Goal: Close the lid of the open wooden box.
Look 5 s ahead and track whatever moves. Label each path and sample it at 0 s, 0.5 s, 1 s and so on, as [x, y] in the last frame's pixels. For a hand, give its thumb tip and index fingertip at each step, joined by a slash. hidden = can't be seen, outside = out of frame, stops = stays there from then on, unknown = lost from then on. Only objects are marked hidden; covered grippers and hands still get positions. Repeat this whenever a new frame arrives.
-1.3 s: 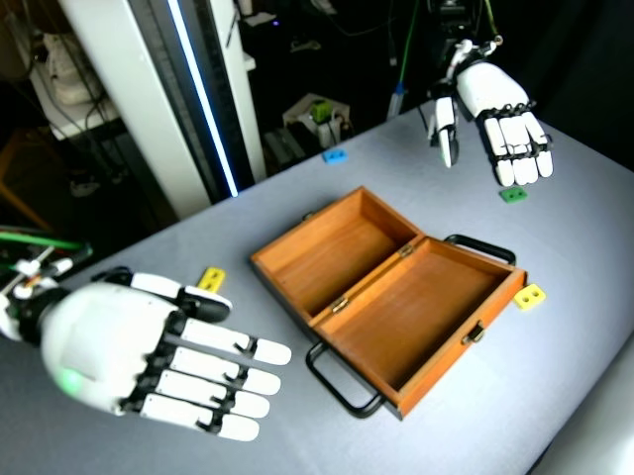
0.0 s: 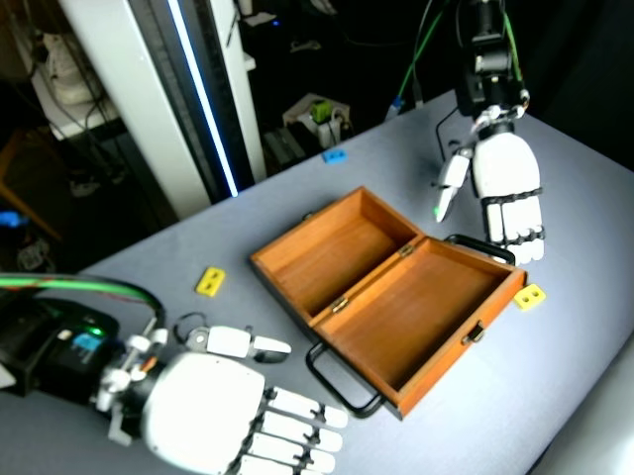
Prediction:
wooden box with hinged lid: [386, 297] [386, 297] [382, 292] [376, 285] [350, 247] [347, 230] [340, 215] [335, 214] [330, 217] [328, 224] [326, 230]
left robot hand: [288, 350]/[346, 420] [289, 348]/[347, 415] [291, 341]/[348, 410] [294, 333]/[351, 404] [294, 299]/[363, 359] [275, 254]/[350, 307] [251, 225]/[332, 266] [243, 225]/[322, 262] [239, 228]/[315, 265] [233, 227]/[308, 260] [228, 225]/[301, 254]
right robot hand: [439, 219]/[501, 261] [431, 220]/[497, 262] [431, 217]/[496, 260] [432, 215]/[496, 258] [419, 195]/[480, 250] [422, 154]/[474, 221] [410, 136]/[461, 194] [401, 134]/[457, 179] [396, 133]/[457, 169] [397, 132]/[459, 166] [399, 131]/[461, 163]

